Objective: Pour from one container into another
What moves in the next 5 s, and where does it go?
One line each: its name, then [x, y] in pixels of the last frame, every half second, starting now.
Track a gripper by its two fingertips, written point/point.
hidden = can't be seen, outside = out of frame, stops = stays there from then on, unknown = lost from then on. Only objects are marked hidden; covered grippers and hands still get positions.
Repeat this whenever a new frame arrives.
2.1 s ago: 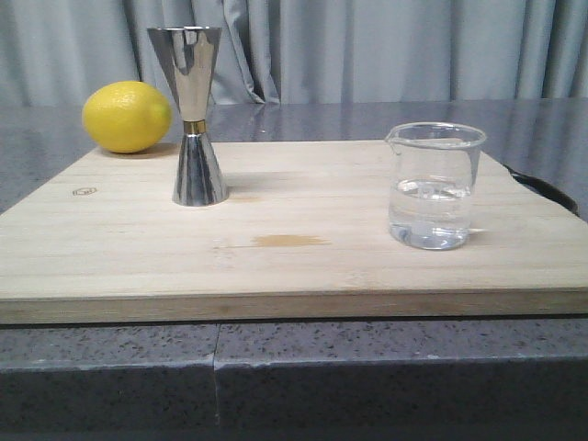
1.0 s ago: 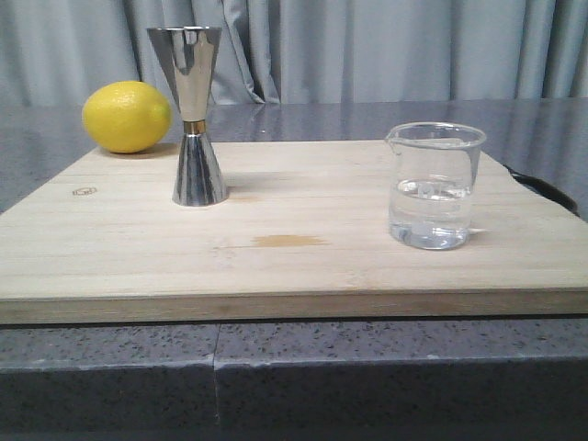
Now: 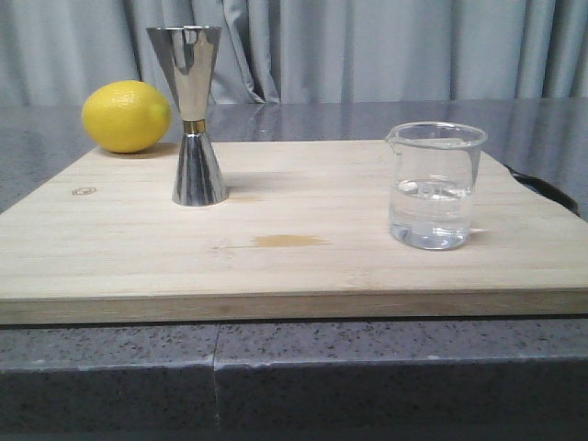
steel jigger: [192, 115] [192, 115] [192, 115] [192, 115] [192, 115] [192, 115] [192, 115] [192, 115] [193, 114] [202, 95] [211, 66]
robot's left gripper: outside outside outside [59, 56]/[59, 56] [126, 78]/[167, 91] [149, 85]/[201, 92] [199, 131]/[247, 138] [204, 121]/[238, 124] [211, 117]/[233, 120] [217, 116]/[229, 118] [230, 67]/[241, 67]

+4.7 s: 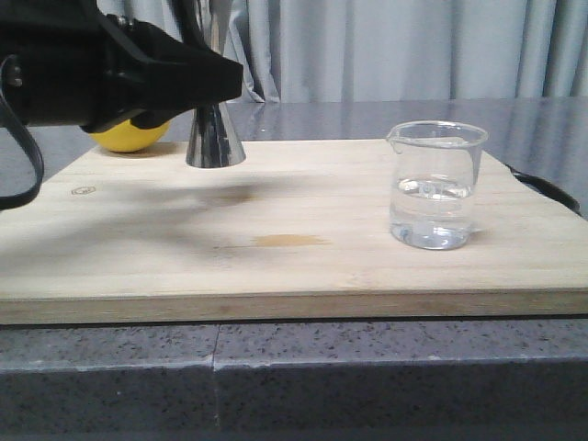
steel jigger: [209, 76] [212, 59] [217, 17] stops
robot's left gripper: [227, 82]/[238, 83] [231, 61]/[243, 60] [235, 8]/[246, 6] stops
robot's right gripper: outside outside outside [529, 154]/[564, 138] [490, 183]/[520, 167] [448, 192]/[472, 178] [440, 175]/[467, 158] [422, 201]/[446, 185] [406, 198]/[426, 185] [402, 204]/[418, 190] [403, 198]/[415, 187]

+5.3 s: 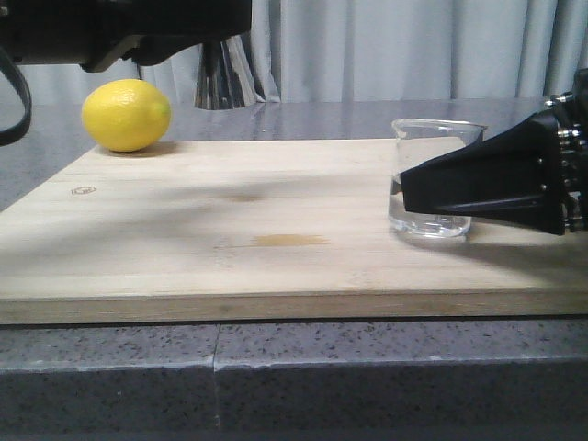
steel jigger: [219, 20] [219, 20] [219, 26] [221, 34] [231, 46] [239, 51] [242, 47] [243, 49] [242, 48] [237, 50] [236, 49]
small clear glass beaker: [435, 178] [430, 161] [410, 50] [393, 0] hidden hidden hidden hidden hidden hidden hidden
robot's left gripper: [237, 11]/[248, 9] [237, 11]/[248, 10] [238, 19]/[250, 19] [242, 27]/[253, 27] [252, 38]/[263, 38] [263, 40]/[273, 39] [264, 36]/[274, 35] [266, 38]/[276, 37] [265, 37]/[275, 36] [261, 41]/[271, 40] [259, 40]/[270, 39]
robot's right gripper: [403, 197]/[415, 186] [400, 184]/[411, 174] [384, 69]/[394, 59] outside outside outside outside outside outside outside outside

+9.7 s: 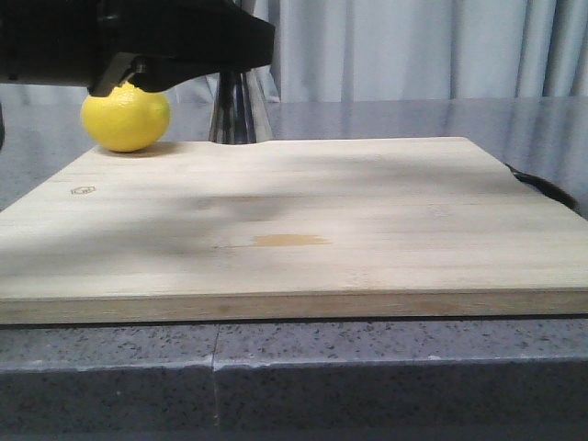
small clear glass beaker: hidden hidden hidden hidden hidden [420, 13] [406, 71] [398, 109] [389, 122] [385, 126] [385, 127]
robot's right gripper: outside outside outside outside outside [393, 0]/outside [383, 89]/[404, 79] [375, 133]/[394, 121] [370, 131]/[388, 118] [360, 144]/[377, 133] [361, 147]/[381, 134]

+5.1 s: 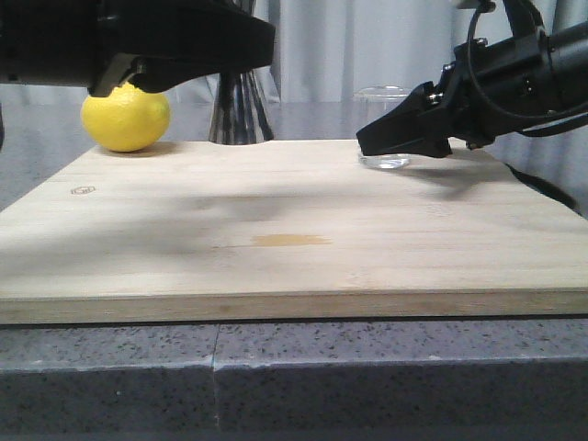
steel jigger: [237, 51] [237, 51] [220, 50] [224, 86] [228, 111] [230, 114] [227, 113] [223, 110] stops
robot's left gripper: [260, 44]/[270, 43] [260, 44]/[270, 43] [244, 44]/[254, 42] [241, 101]/[250, 102] [250, 122]/[259, 123] [248, 119]/[257, 121] [248, 118]/[256, 120] [244, 115]/[253, 117] stops
robot's right gripper: [361, 147]/[381, 134] [352, 141]/[381, 122] outside outside outside stops

